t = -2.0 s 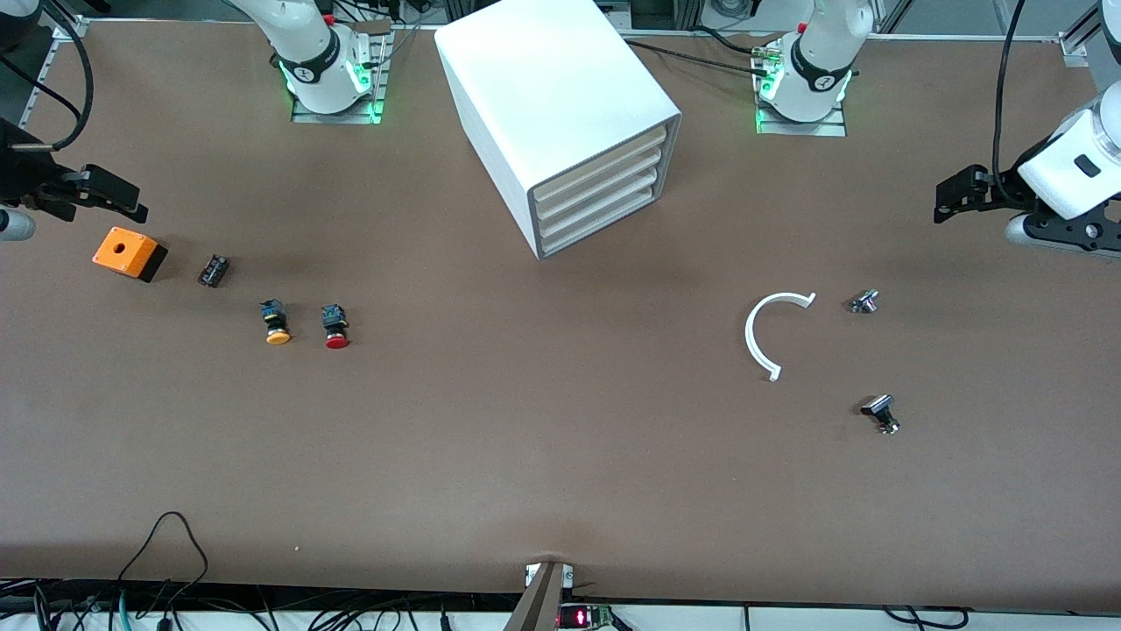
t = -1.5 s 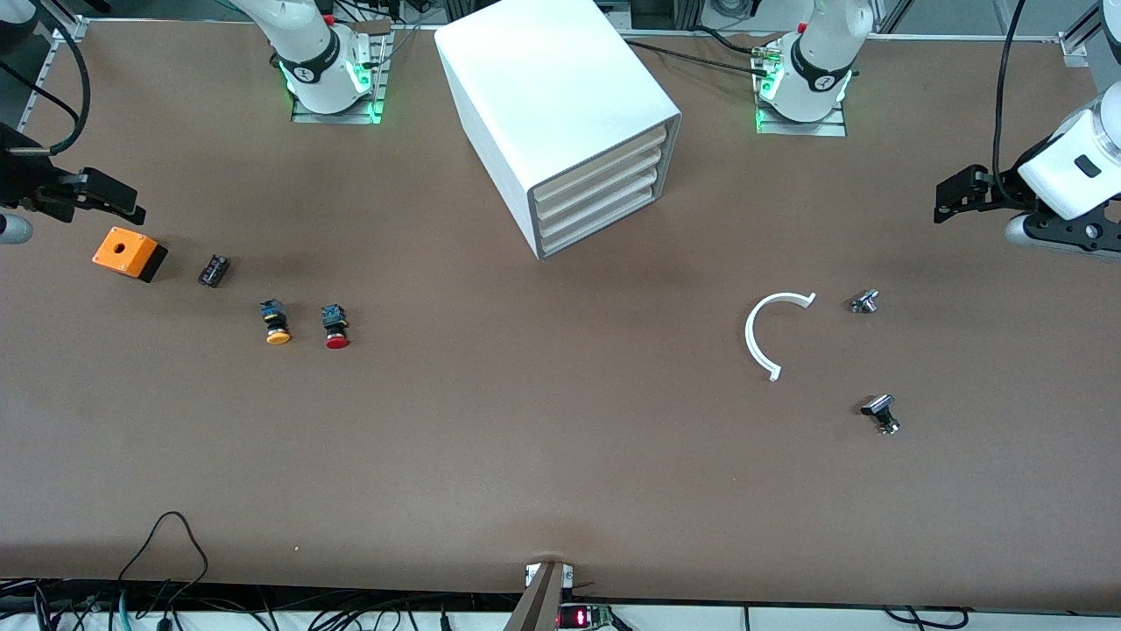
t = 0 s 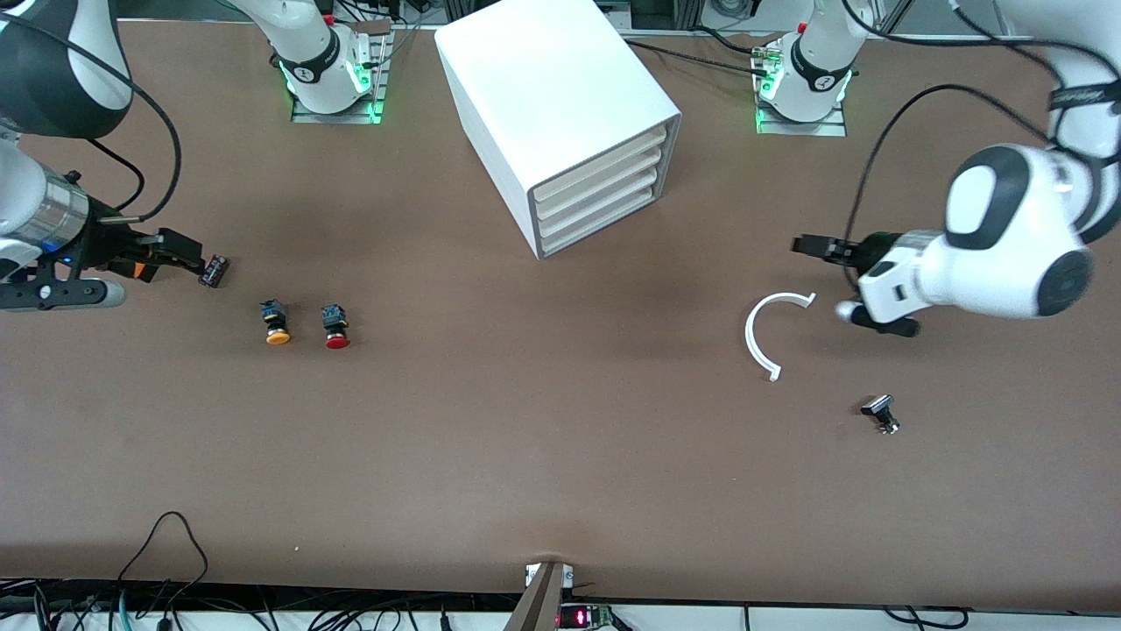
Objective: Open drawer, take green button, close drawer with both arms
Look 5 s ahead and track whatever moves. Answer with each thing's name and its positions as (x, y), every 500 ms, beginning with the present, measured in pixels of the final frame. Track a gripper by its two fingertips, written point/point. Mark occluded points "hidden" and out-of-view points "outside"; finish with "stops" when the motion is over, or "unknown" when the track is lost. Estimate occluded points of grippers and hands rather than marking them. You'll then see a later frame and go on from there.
white drawer: (569, 165) (569, 165) (569, 165) (570, 166) (586, 187) (628, 241) stops
green push button: hidden hidden hidden hidden (599, 210) (641, 264) (642, 270) stops
robot's left gripper: (795, 244)/(837, 256) (683, 212)/(711, 225) (625, 185)/(646, 199) (613, 179)/(623, 185) (632, 203)/(636, 206) (683, 268)/(687, 270) (691, 286)/(708, 295) (832, 300)/(871, 325) (940, 237)/(1002, 264) (965, 224)/(1036, 231) (963, 224)/(1034, 228)
robot's right gripper: (135, 271)/(199, 268) (174, 273)/(234, 266) (210, 292)/(268, 272) (247, 343)/(293, 301) (348, 345)/(382, 293) (427, 342)/(452, 287) (491, 331)/(507, 277) (543, 308)/(563, 257) (587, 292)/(610, 248) (610, 291)/(632, 249) (618, 294)/(640, 254)

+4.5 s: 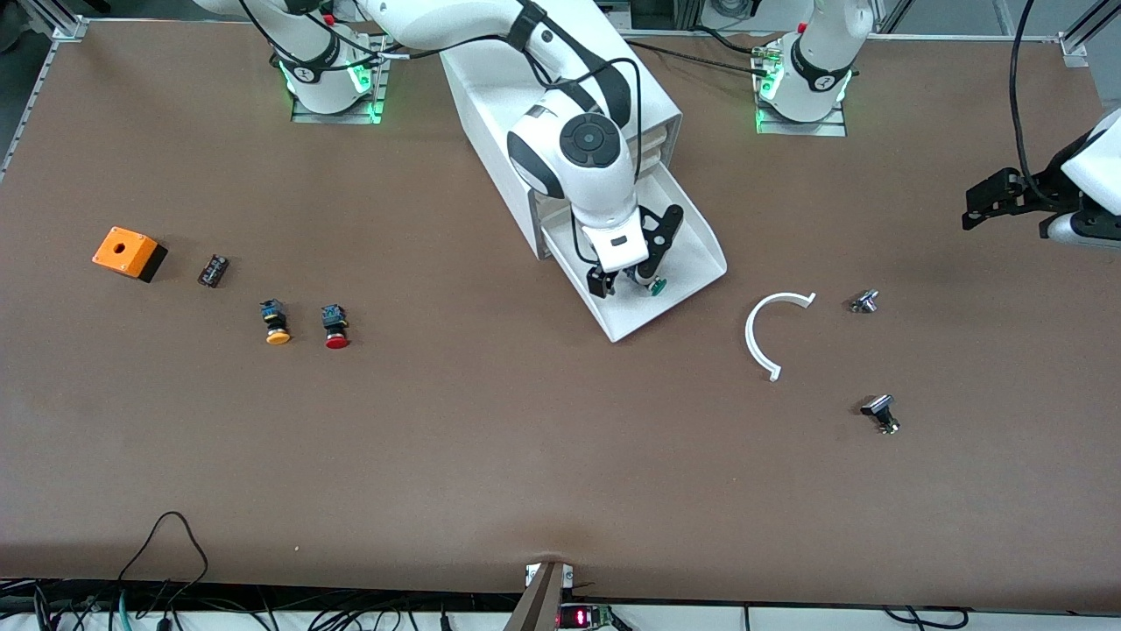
green push button: (643, 273) (643, 273) (643, 273) (643, 273) (643, 274) (646, 275) (646, 272) (636, 270) (592, 278) (503, 303) (407, 332)
robot's left gripper: (966, 223)/(1037, 231) (963, 224)/(1034, 228) (963, 224)/(1034, 228) (962, 224)/(1034, 228) (962, 224)/(1033, 228) (962, 224)/(1033, 229) (961, 225)/(1031, 230) (953, 232)/(1022, 236) (907, 258)/(965, 262) (795, 296)/(845, 292) (717, 328)/(759, 312)
robot's right gripper: (609, 291)/(631, 249) (617, 294)/(640, 254) (622, 290)/(646, 252) (626, 288)/(646, 257) (630, 284)/(643, 265) (633, 282)/(643, 265) (643, 278)/(653, 261) (623, 272)/(635, 253) (578, 282)/(593, 264) (465, 315)/(481, 294) (369, 337)/(388, 319)

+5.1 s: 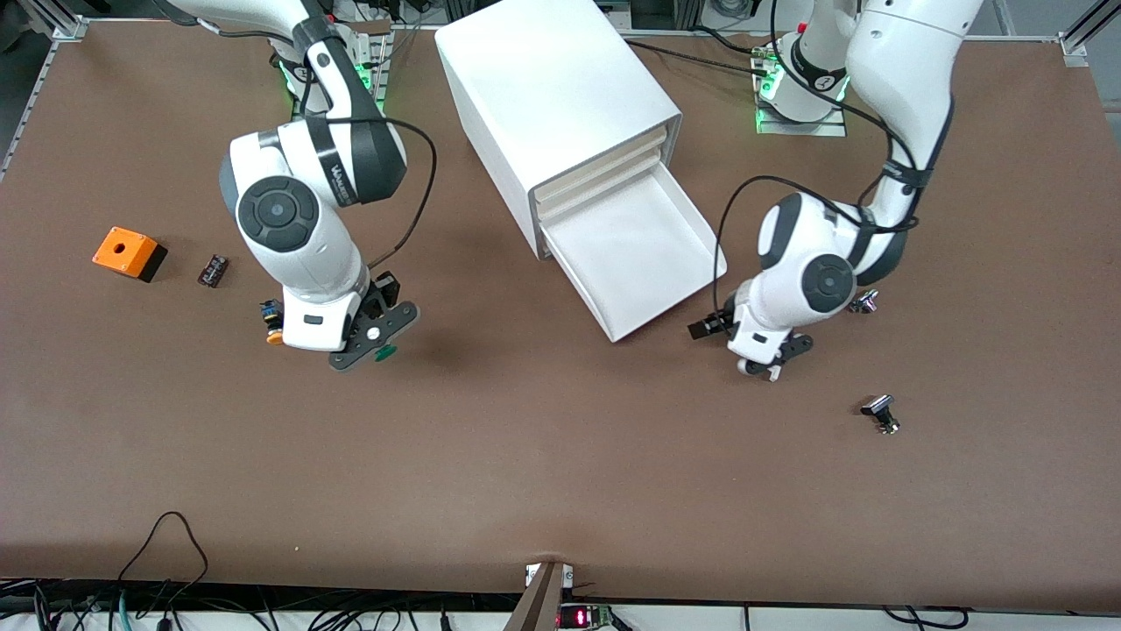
white drawer: (632, 249) (619, 232) (585, 185) (569, 165) stops
green push button: (378, 340) (377, 337) (385, 328) (391, 321) stops
robot's left gripper: (697, 328)/(737, 311) (654, 301)/(691, 282) (601, 237)/(640, 222) (590, 220)/(630, 207) (667, 291)/(706, 274) (815, 291)/(862, 292) (932, 232)/(1001, 244) (943, 222)/(1015, 228) stops
robot's right gripper: (356, 336)/(377, 321) (360, 327)/(382, 320) (368, 320)/(389, 314) (378, 316)/(398, 311) (368, 321)/(406, 312) (311, 323)/(365, 316) (220, 284)/(286, 284) (194, 270)/(260, 273) (126, 274)/(195, 282) (106, 274)/(175, 279) (113, 259)/(181, 263)

